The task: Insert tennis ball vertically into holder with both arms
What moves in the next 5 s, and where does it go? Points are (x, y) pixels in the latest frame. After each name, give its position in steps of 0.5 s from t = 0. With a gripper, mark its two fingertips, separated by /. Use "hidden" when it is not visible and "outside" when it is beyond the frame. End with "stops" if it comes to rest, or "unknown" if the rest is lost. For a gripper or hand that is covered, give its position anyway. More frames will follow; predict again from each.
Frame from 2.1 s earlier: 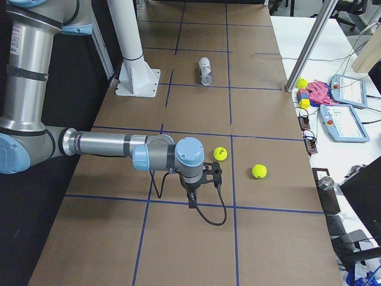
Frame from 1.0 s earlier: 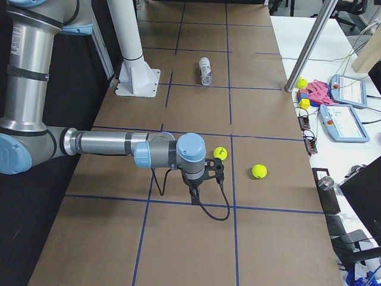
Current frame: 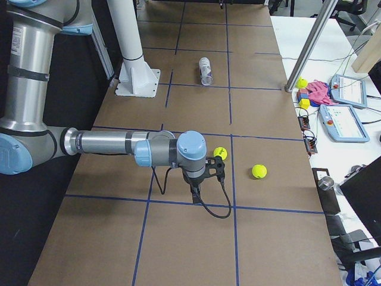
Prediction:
clear tennis ball can: (205, 71) (205, 71) (205, 71) (205, 71) (205, 71) (205, 71) (205, 71) (206, 71) (206, 71) (206, 71) (209, 63)
robot's left gripper: (230, 5)/(221, 9) (226, 33)/(214, 36) (219, 49)/(206, 52) (217, 59)/(204, 63) (214, 67)/(201, 70) (212, 70)/(200, 73) (213, 72)/(200, 75) (213, 76)/(200, 79) (211, 78)/(202, 80) (211, 77)/(203, 79) (214, 68)/(205, 71)

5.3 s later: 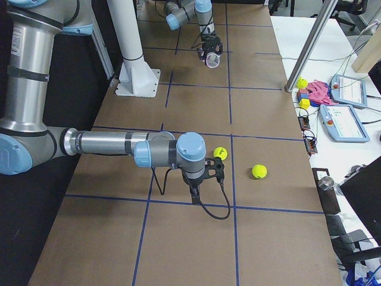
clear tennis ball can: (211, 58) (211, 59) (210, 60) (212, 64) (213, 69) (214, 71) stops
robot's right gripper: (194, 178)/(196, 199) (194, 178)/(196, 199) (194, 178)/(196, 199) (194, 178)/(196, 199) (194, 178)/(196, 199) (194, 178)/(196, 199) (194, 178)/(196, 199) (194, 177)/(197, 198) (200, 168)/(205, 188) (214, 145)/(219, 163) (219, 132)/(223, 147)

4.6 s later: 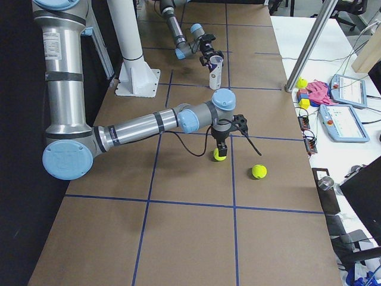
yellow tennis ball: (220, 154) (220, 154) (220, 154) (220, 154) (220, 147) (221, 135) (218, 106) (216, 77) (217, 68) (217, 59) (217, 53)
robot's right gripper: (216, 140)/(221, 156) (219, 133)/(224, 148) (219, 142)/(224, 155) (218, 148)/(223, 161) (218, 151)/(222, 160) (220, 135)/(223, 144) (220, 100)/(221, 110) (216, 72)/(215, 81) (213, 59)/(211, 67) (216, 53)/(214, 61) (218, 52)/(216, 59)

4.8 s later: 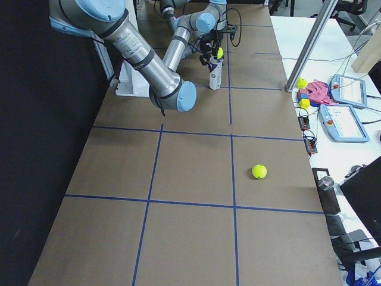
yellow tennis ball: (217, 53) (217, 53) (216, 70) (215, 83) stops
yellow tennis ball: (259, 171) (259, 171) (259, 171) (259, 171) (259, 171) (259, 171) (259, 171) (259, 171) (259, 171) (259, 168) (261, 162)
robot's right gripper: (218, 52)/(215, 59) (218, 52)/(216, 59) (219, 50)/(215, 60) (219, 50)/(216, 60) (224, 57)/(222, 67) (235, 79)/(237, 89) (241, 105)/(246, 117) (248, 134)/(256, 147) (253, 157)/(263, 169) (255, 164)/(266, 175) (255, 166)/(266, 177)

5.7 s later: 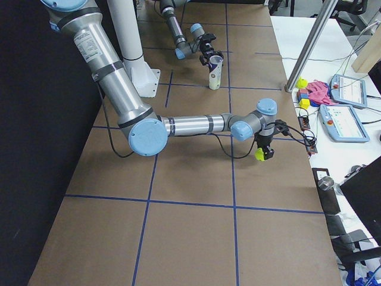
yellow tennis ball: (262, 154) (247, 112) (232, 77) (218, 57) (216, 62) (216, 69) (215, 76) stops
robot's left gripper: (222, 66)/(212, 69) (222, 66)/(212, 69) (222, 66)/(212, 69) (222, 66)/(212, 69) (222, 66)/(212, 69) (222, 66)/(212, 69) (222, 66)/(212, 69) (222, 66)/(212, 69) (223, 63)/(211, 66) (226, 56)/(213, 59) (232, 50)/(220, 54)
robot's right gripper: (260, 147)/(265, 157) (253, 106)/(255, 116) (231, 69)/(230, 78) (219, 52)/(217, 60) (219, 48)/(217, 55) (218, 49)/(216, 55) (219, 47)/(216, 56) (219, 47)/(217, 56) (222, 56)/(221, 67) (225, 72)/(227, 83) (228, 96)/(232, 108)

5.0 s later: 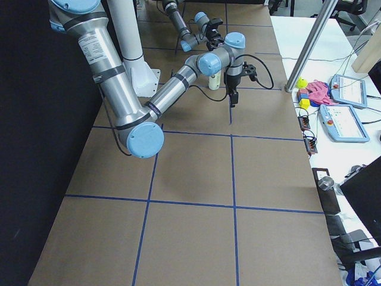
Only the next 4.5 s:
robot's left gripper: (231, 50)/(219, 54) (238, 47)/(227, 52) (244, 41)/(235, 46) (247, 28)/(240, 32) (244, 13)/(240, 18) outside/(232, 5) outside outside outside outside
robot's right gripper: (228, 94)/(232, 106) (226, 124)/(233, 139) (213, 155)/(222, 172) (202, 171)/(210, 191) (197, 176)/(204, 196) (197, 177)/(203, 197) (196, 177)/(203, 197) (194, 178)/(200, 199) stops

